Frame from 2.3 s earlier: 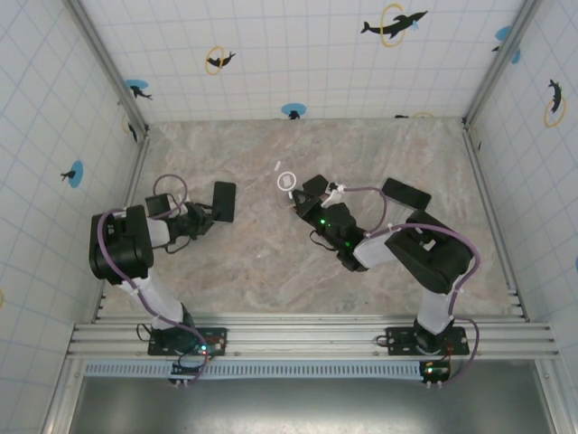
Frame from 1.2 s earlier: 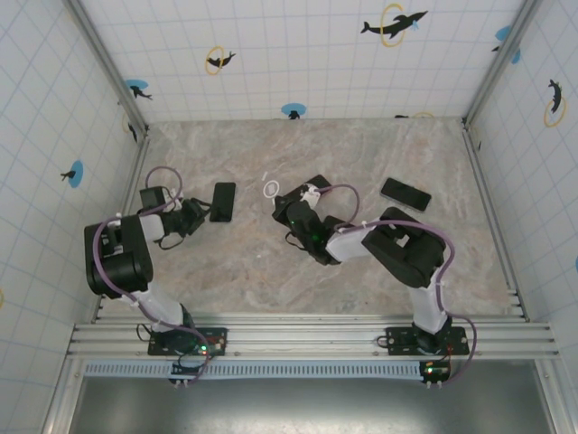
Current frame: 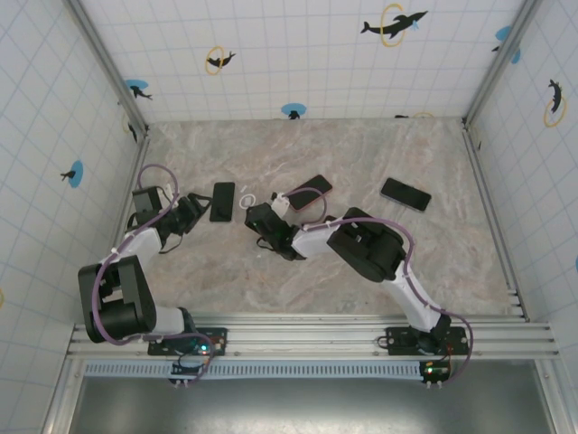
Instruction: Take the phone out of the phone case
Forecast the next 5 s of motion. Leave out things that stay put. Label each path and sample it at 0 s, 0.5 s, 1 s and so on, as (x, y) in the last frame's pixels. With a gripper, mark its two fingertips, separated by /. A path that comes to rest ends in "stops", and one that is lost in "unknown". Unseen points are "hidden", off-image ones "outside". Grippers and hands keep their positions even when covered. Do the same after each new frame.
black phone with pale edge: (309, 193) (309, 193) (309, 193) (309, 193) (308, 191) (306, 189) (305, 187) (307, 187) (314, 187) (320, 190) (326, 193)
pink phone case: (309, 193) (309, 193) (309, 193) (309, 193) (308, 191) (306, 189) (305, 187) (307, 187) (314, 187) (320, 190) (326, 193)
robot's left gripper: (201, 213)/(211, 200) (201, 213)/(212, 200) (204, 213)/(215, 200) (219, 212)/(231, 200) (220, 211)/(232, 199) (220, 210)/(231, 198) (220, 208)/(232, 196) (222, 209)/(234, 197) stops
robot's right gripper: (249, 208)/(255, 213) (248, 210)/(260, 214) (262, 200)/(284, 207) (302, 189)/(329, 202) (298, 184)/(324, 197) (291, 177)/(317, 188) (291, 180)/(316, 187) (299, 182)/(323, 189) (308, 179)/(331, 187) (311, 178)/(331, 186) (315, 186)/(336, 194)

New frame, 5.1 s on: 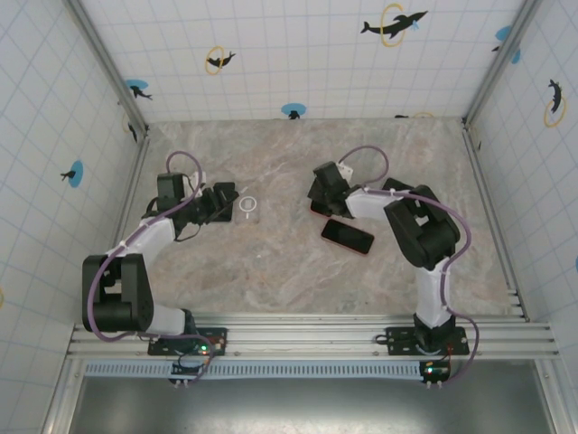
black phone with pale edge: (327, 193) (320, 190) (315, 187) (312, 188) (309, 189) (306, 184) (313, 177) (328, 173) (326, 175) (335, 167) (344, 160)
pink phone case: (327, 193) (320, 190) (315, 187) (312, 188) (309, 189) (306, 184) (313, 177) (328, 173) (326, 175) (335, 167) (344, 160)
robot's left gripper: (225, 206)/(237, 195) (232, 198)/(243, 187) (265, 168)/(276, 160) (295, 172)/(304, 167) (300, 172)/(302, 171) (300, 168)/(301, 166) (287, 156)/(288, 155) (306, 164)/(306, 163) (304, 169)/(304, 168) (305, 171)/(305, 165) (289, 156)/(295, 143)
robot's right gripper: (316, 187)/(335, 195) (312, 182)/(332, 187) (302, 187)/(321, 183) (298, 189)/(316, 182) (300, 185)/(315, 180) (310, 185)/(329, 178) (334, 196)/(347, 200) (325, 186)/(328, 189) (317, 180)/(318, 181) (317, 179)/(317, 179) (335, 169)/(336, 169)

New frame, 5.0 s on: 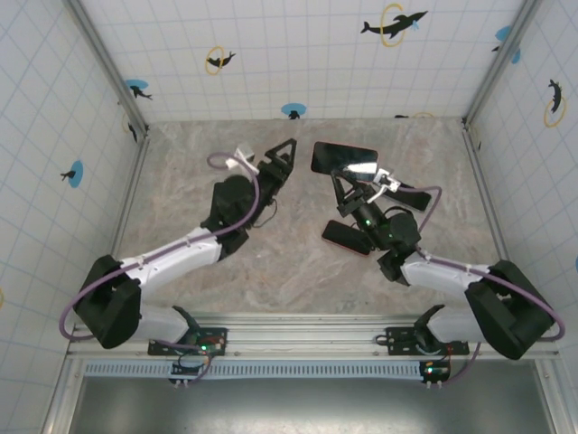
black phone with pale edge: (344, 160) (324, 179) (312, 199) (307, 202) (303, 203) (304, 179) (305, 158) (305, 152) (306, 147) stops
pink phone case: (344, 160) (325, 178) (312, 198) (307, 202) (303, 203) (304, 179) (305, 158) (305, 152) (306, 147) stops
robot's left gripper: (288, 155)/(295, 142) (299, 142)/(317, 151) (305, 169)/(311, 184) (311, 185)/(313, 195) (315, 192)/(315, 194) (313, 172)/(314, 173) (296, 138)/(297, 138) stops
robot's right gripper: (334, 169)/(335, 169) (320, 190)/(322, 189) (314, 209)/(315, 207) (309, 210)/(309, 208) (307, 215)/(308, 208) (318, 216)/(326, 197) (335, 192)/(343, 189) (326, 180)/(328, 179) (318, 175)/(318, 175) stops

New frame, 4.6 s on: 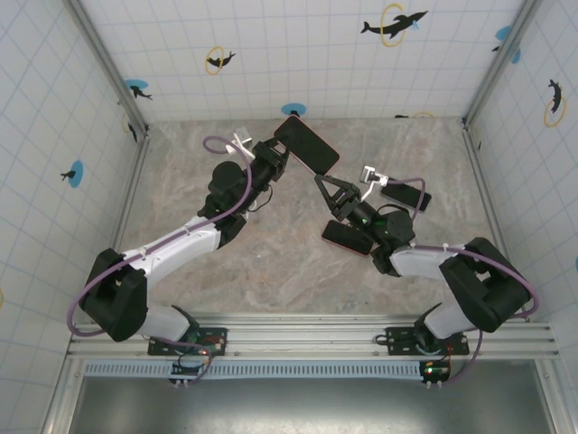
robot's left gripper: (293, 135)/(293, 133) (296, 137)/(296, 135) (299, 134)/(299, 133) (299, 125)/(300, 124) (305, 134)/(306, 134) (303, 134)/(304, 134) (299, 132)/(299, 131) stops
robot's right gripper: (318, 175)/(318, 175) (321, 176)/(322, 175) (325, 174)/(328, 171) (332, 180)/(339, 172) (325, 180)/(326, 172) (324, 181)/(323, 175) stops

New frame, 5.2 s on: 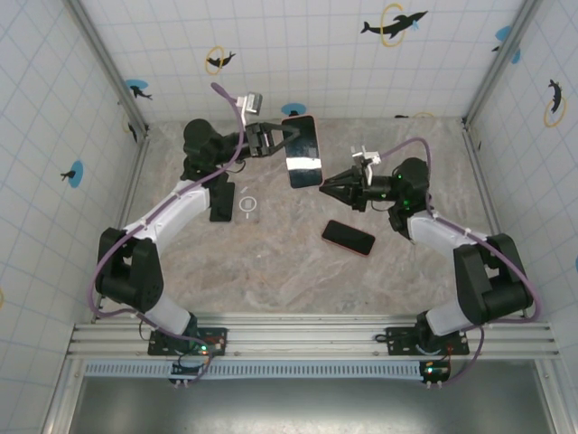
black phone with pale edge: (302, 152) (311, 158) (311, 157) (311, 158) (309, 158) (309, 157) (310, 157) (316, 160) (318, 154) (316, 149) (317, 149)
pink phone case: (303, 152) (311, 158) (311, 157) (311, 158) (310, 158) (309, 157) (311, 157) (317, 160) (318, 155) stops
robot's left gripper: (300, 133)/(300, 133) (310, 140)/(310, 140) (309, 138)/(309, 138) (309, 139)/(310, 140) (309, 140)/(309, 140) (309, 139)/(309, 140) (317, 144)/(317, 144) (319, 145)/(319, 145) (313, 136)/(314, 135) (308, 133)/(308, 131) (306, 140)/(306, 135)
robot's right gripper: (320, 186)/(320, 184) (320, 195)/(319, 185) (321, 196)/(320, 189) (322, 192)/(322, 189) (322, 192)/(321, 189) (321, 192)/(321, 189) (323, 184)/(323, 181) (319, 182)/(319, 174) (324, 176)/(325, 171) (324, 165)/(323, 166) (326, 166)/(326, 167)

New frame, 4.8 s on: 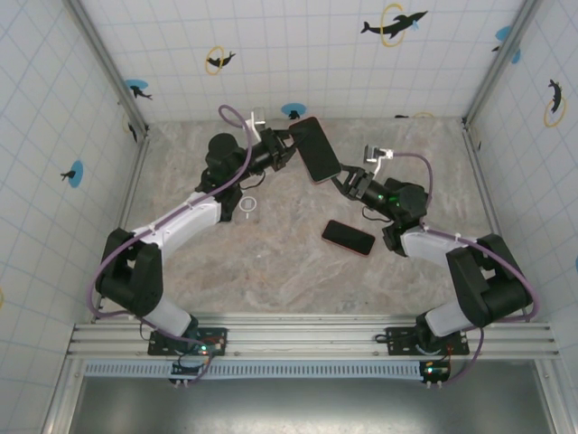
black phone with pale edge: (315, 149) (319, 149) (327, 141) (335, 135) (332, 139) (335, 142) (338, 144) (342, 147) (317, 166) (284, 190) (277, 198)
pink phone case: (315, 150) (319, 151) (328, 143) (336, 137) (334, 141) (340, 143) (347, 145) (354, 146) (343, 160) (327, 177) (321, 184)
robot's left gripper: (307, 134)/(307, 133) (304, 145)/(306, 135) (298, 166)/(301, 150) (324, 178)/(325, 165) (330, 171)/(331, 160) (332, 170)/(333, 161) (336, 159)/(336, 157) (341, 162)/(341, 160) (305, 180)/(305, 178) (279, 201)/(279, 199) (276, 210)/(277, 208)
robot's right gripper: (325, 165)/(325, 165) (329, 163)/(328, 164) (335, 156)/(335, 157) (340, 151)/(340, 151) (336, 154)/(337, 155) (338, 160)/(339, 160) (342, 161)/(342, 161) (351, 161)/(351, 162) (352, 166)/(353, 167) (331, 189)/(332, 190) (324, 196)/(325, 197)

